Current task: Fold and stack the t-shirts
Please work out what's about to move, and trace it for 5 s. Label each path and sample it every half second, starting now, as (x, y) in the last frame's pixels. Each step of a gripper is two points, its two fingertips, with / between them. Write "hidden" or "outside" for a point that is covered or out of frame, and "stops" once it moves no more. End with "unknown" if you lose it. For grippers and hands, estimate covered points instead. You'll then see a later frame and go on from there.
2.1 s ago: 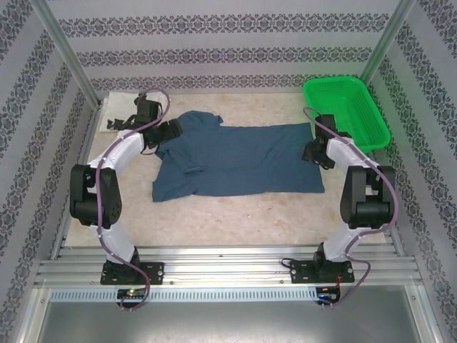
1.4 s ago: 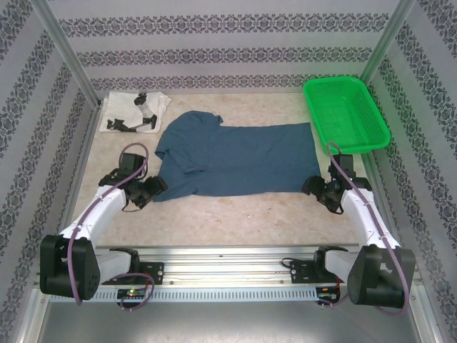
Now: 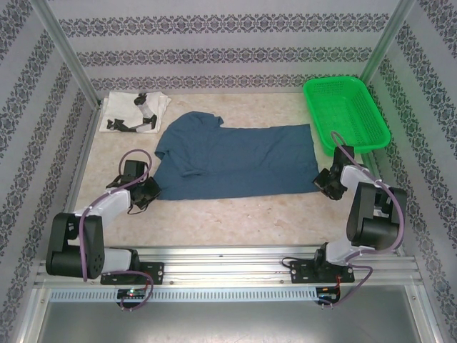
robot's left gripper: (155, 194)/(155, 193) (151, 197)/(151, 197) (132, 186)/(147, 176) (172, 180)/(181, 177) (178, 175)/(187, 174) (175, 177)/(185, 179) (179, 180)/(182, 181) (176, 180)/(188, 184) (176, 185)/(188, 188) (179, 179)/(184, 181) (186, 166)/(186, 166)
robot's right gripper: (322, 190)/(322, 190) (323, 194)/(324, 195) (321, 181)/(331, 190) (302, 173)/(314, 180) stops

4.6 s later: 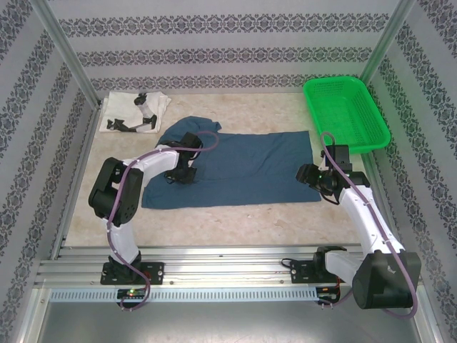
dark blue t-shirt: (228, 167) (228, 167) (228, 166) (228, 166) (220, 170) (217, 171) stops
robot's left gripper: (181, 180)/(181, 180) (188, 163)/(188, 163) (179, 155)/(199, 165) (147, 175)/(171, 173) (141, 199)/(141, 199) (138, 200)/(146, 193) (117, 178)/(135, 162) (146, 119)/(161, 112) (177, 110)/(192, 109) (182, 119)/(192, 119) (182, 119)/(182, 119)
robot's right gripper: (301, 176)/(314, 183) (301, 176)/(314, 183) (299, 178)/(312, 185) (293, 182)/(306, 188) (297, 185)/(308, 191) (301, 188)/(313, 195) (299, 163)/(311, 169) (293, 135)/(304, 140) (291, 137)/(301, 141) (287, 143)/(296, 146) (290, 137)/(299, 140)

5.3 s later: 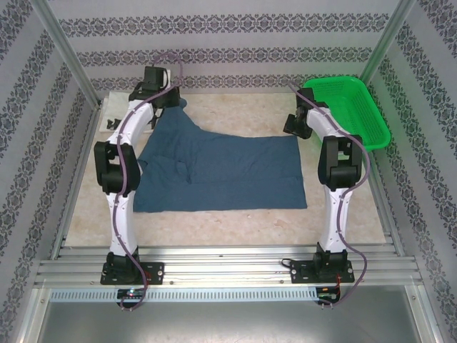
robot's left gripper: (174, 98)/(174, 98) (173, 100)/(173, 100) (170, 106)/(184, 103) (167, 116)/(182, 111) (170, 119)/(184, 114) (170, 113)/(185, 107) (180, 113)/(188, 110) (184, 114)/(184, 114) (177, 95)/(178, 95) (176, 117)/(184, 114) (178, 116)/(186, 115)
robot's right gripper: (289, 131)/(298, 135) (291, 131)/(298, 134) (294, 137)/(294, 137) (291, 140)/(291, 140) (300, 153)/(300, 153) (303, 152)/(306, 153) (291, 143)/(301, 147) (288, 136)/(299, 140) (291, 135)/(300, 139) (290, 139)/(300, 143) (290, 140)/(300, 144)

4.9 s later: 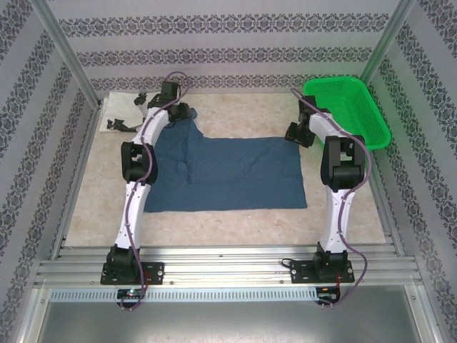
robot's left gripper: (177, 116)/(185, 113) (181, 118)/(182, 118) (178, 105)/(178, 105) (174, 98)/(175, 98) (173, 100)/(174, 100) (173, 103)/(173, 103) (173, 102)/(173, 102) (171, 103)/(172, 103) (170, 104)/(170, 104) (166, 104)/(166, 104) (156, 108)/(156, 107)
robot's right gripper: (290, 140)/(300, 144) (290, 142)/(300, 146) (290, 142)/(300, 146) (290, 141)/(300, 145) (292, 132)/(302, 136) (293, 133)/(302, 136) (291, 140)/(301, 142) (293, 137)/(302, 138) (296, 138)/(298, 139) (299, 138)/(299, 138) (302, 137)/(302, 137)

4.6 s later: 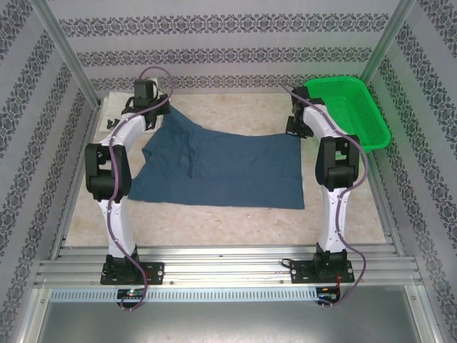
dark blue t-shirt: (216, 166) (216, 169) (216, 172) (215, 175) (213, 179) (211, 182) (211, 182) (211, 182) (211, 182) (211, 182) (212, 186)
robot's left gripper: (163, 103)/(164, 103) (155, 111)/(155, 111) (144, 126)/(144, 126) (136, 143)/(137, 143) (134, 154)/(134, 154) (129, 168)/(132, 167) (106, 162)/(127, 147) (154, 132)/(170, 129) (169, 149)/(185, 150) (177, 156)/(178, 156) (168, 166)/(170, 166)
robot's right gripper: (299, 135)/(299, 135) (302, 142)/(302, 142) (304, 153)/(304, 153) (306, 164)/(306, 164) (307, 173)/(307, 173) (306, 179)/(311, 180) (303, 169)/(317, 173) (261, 167)/(274, 170) (261, 175)/(273, 177) stops

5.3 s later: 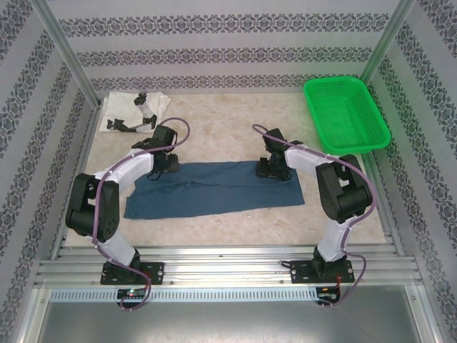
robot's left gripper: (162, 167)/(173, 166) (166, 167)/(171, 166) (169, 169)/(169, 169) (153, 186)/(174, 183) (136, 168)/(153, 161) (140, 165)/(140, 165) (141, 164)/(141, 164) (142, 163)/(142, 163) (142, 163)/(142, 163) (142, 163)/(142, 163) (136, 163)/(144, 159)
robot's right gripper: (261, 175)/(272, 176) (261, 175)/(272, 176) (261, 175)/(272, 176) (261, 175)/(272, 176) (262, 174)/(273, 176) (272, 172)/(284, 174) (286, 166)/(298, 170) (287, 163)/(291, 164) (290, 156)/(290, 156) (290, 148)/(290, 148) (285, 148)/(298, 151)

